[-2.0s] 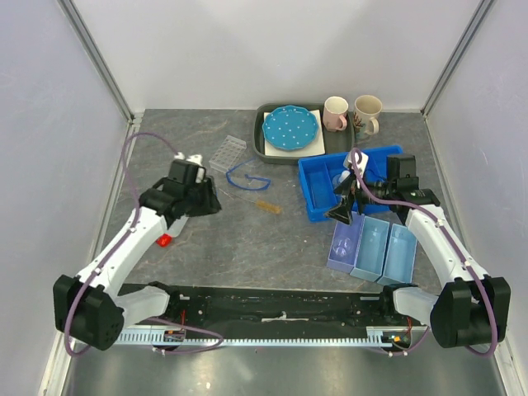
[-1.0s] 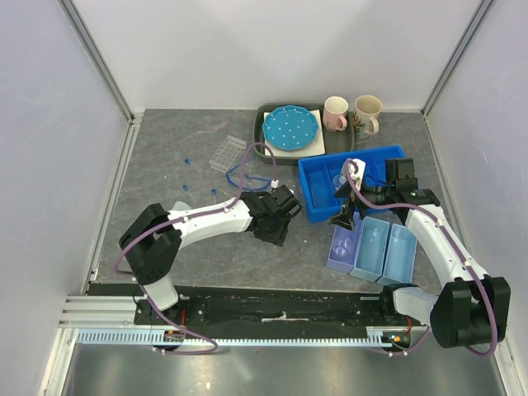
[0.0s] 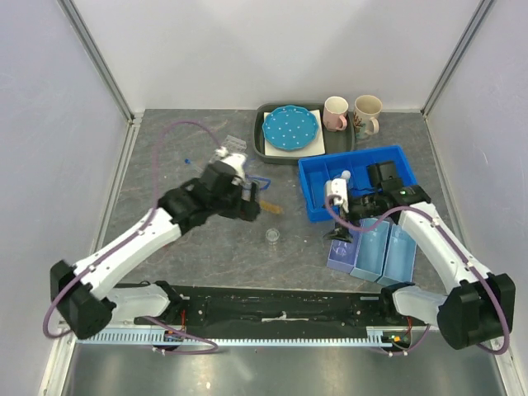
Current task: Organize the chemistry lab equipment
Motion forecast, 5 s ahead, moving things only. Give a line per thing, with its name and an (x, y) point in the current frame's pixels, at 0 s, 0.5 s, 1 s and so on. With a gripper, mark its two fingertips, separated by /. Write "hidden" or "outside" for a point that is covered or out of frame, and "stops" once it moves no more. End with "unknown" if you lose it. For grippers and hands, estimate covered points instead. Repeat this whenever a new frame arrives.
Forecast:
small clear glass beaker: (272, 236) (272, 236) hidden hidden hidden (306, 204) hidden hidden hidden hidden hidden
robot's left gripper: (233, 204)/(259, 210) (193, 200)/(221, 205) (186, 197)/(214, 201) (185, 197)/(214, 201) (183, 197)/(212, 200) (183, 197)/(212, 200) (183, 197)/(212, 201) (184, 197)/(213, 201) stops
robot's right gripper: (323, 236)/(322, 208) (294, 249)/(284, 222) (278, 248)/(267, 223) (278, 251)/(269, 231) (275, 248)/(271, 235) (303, 215)/(301, 199) (370, 220)/(374, 205) (370, 247)/(373, 233) (366, 250)/(369, 235) (367, 251)/(372, 225) (360, 211)/(372, 185)

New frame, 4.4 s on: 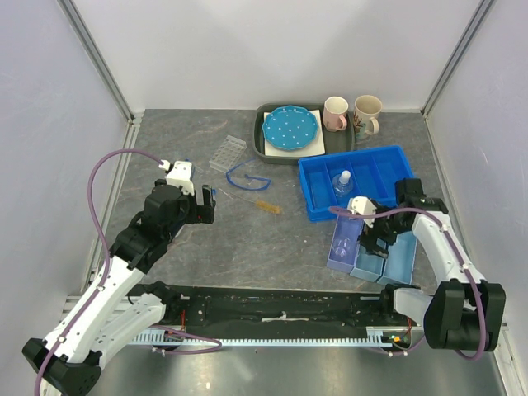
robot's left gripper: (184, 197)/(213, 201) (187, 198)/(216, 202) (209, 220)/(234, 220) (218, 221)/(241, 219) (229, 201)/(250, 198) (224, 170)/(237, 173) (239, 171)/(243, 177) (240, 167)/(243, 170) (237, 163)/(240, 167) stops
robot's right gripper: (367, 251)/(372, 226) (361, 212)/(373, 186) (338, 200)/(352, 182) stops

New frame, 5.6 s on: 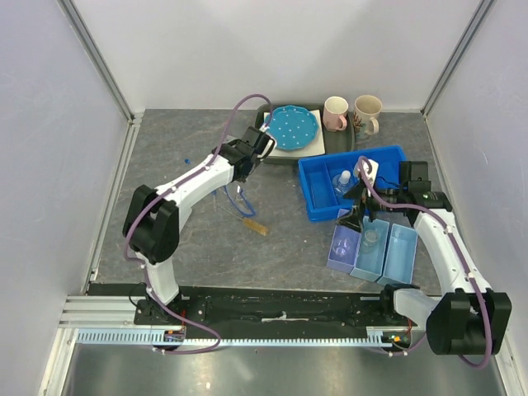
blue-framed safety glasses: (239, 199) (249, 196) (256, 191) (257, 194) (259, 199) (261, 206) hidden (290, 239) stops
robot's left gripper: (234, 170)/(234, 170) (235, 172)/(235, 172) (252, 184)/(252, 184) (256, 193)/(256, 193) (257, 198)/(257, 198) (261, 209)/(261, 209) (269, 225)/(275, 227) (256, 215)/(263, 218) (220, 206)/(232, 209) (211, 216)/(223, 220) (210, 214)/(222, 217)
robot's right gripper: (334, 220)/(342, 197) (304, 234)/(306, 207) (275, 237)/(277, 207) (283, 233)/(280, 204) (291, 229)/(287, 205) (290, 232)/(287, 216) (290, 241)/(286, 224) (291, 240)/(288, 223) (286, 240)/(291, 213) (276, 227)/(277, 221) (282, 233)/(283, 229)

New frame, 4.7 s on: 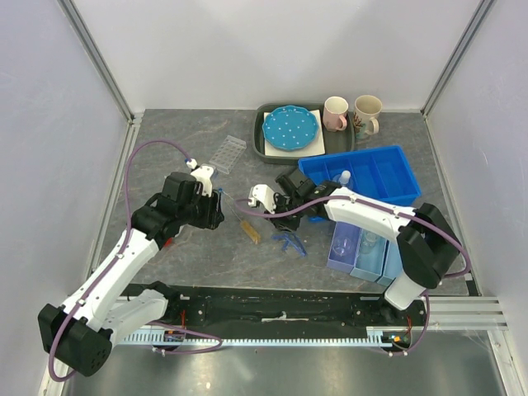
blue-framed safety glasses: (290, 243) (289, 240) (288, 241) (287, 242) (288, 239) (288, 241) (289, 244) (287, 248) (283, 253) (280, 255) (278, 257)
robot's right gripper: (277, 229)/(278, 225) (289, 235)/(289, 230) (296, 242)/(296, 237) (292, 238)/(292, 234) (297, 238)/(299, 216) (298, 237)/(300, 212) (295, 236)/(291, 213) (290, 239)/(285, 223) (291, 241)/(286, 217) (289, 256)/(278, 236) (284, 249)/(278, 238)

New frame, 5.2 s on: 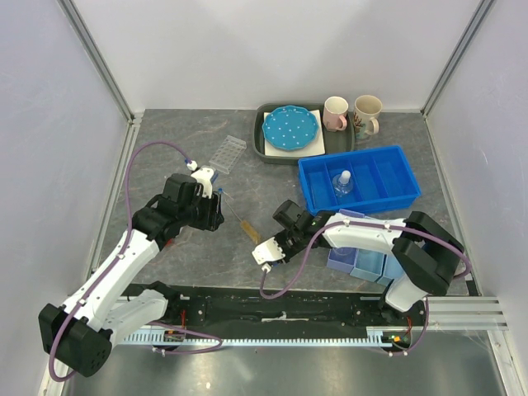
blue-framed safety glasses: (279, 257) (283, 257) (289, 209) (363, 155) (369, 165) (367, 176) (364, 183) stops
robot's left gripper: (210, 215)/(222, 219) (210, 215)/(222, 219) (197, 208)/(212, 211) (196, 207)/(211, 210) (197, 208)/(212, 210) (199, 208)/(213, 211) (215, 210)/(231, 212) (228, 217)/(244, 215) (226, 215)/(239, 210) (230, 214)/(240, 211) (244, 219)/(246, 219)
robot's right gripper: (285, 248)/(281, 241) (283, 245)/(282, 243) (292, 198)/(292, 197) (370, 150)/(371, 150) (375, 168)/(376, 168) (373, 173)/(379, 172) (368, 175)/(386, 166) (368, 184)/(387, 175) (370, 182)/(391, 173) (367, 185)/(387, 176) (366, 183)/(386, 173)

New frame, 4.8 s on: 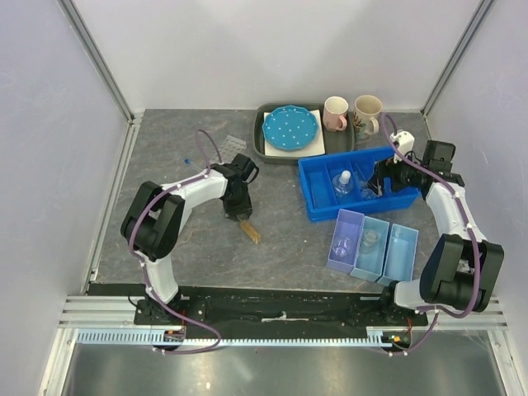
test tube brush with tan bristles: (243, 224) (247, 224) (263, 215) (284, 198) (294, 192) (341, 173) (391, 160) (388, 173) (384, 176) stops
robot's left gripper: (237, 219)/(247, 217) (247, 219)/(247, 219) (264, 206)/(264, 206) (287, 184)/(287, 184) (290, 180)/(290, 180) (237, 178)/(257, 178) (212, 193)/(234, 199) (207, 193)/(229, 199) (207, 194)/(228, 200) (208, 198)/(233, 203) (199, 201)/(223, 203)
robot's right gripper: (366, 184)/(386, 174) (366, 183)/(385, 172) (372, 166)/(396, 153) (299, 213)/(305, 192) (282, 205)/(282, 205) (332, 177)/(332, 177) (397, 164)/(397, 164) (387, 179)/(395, 176) (381, 162)/(399, 155) (359, 184)/(378, 173) (359, 184)/(378, 174)

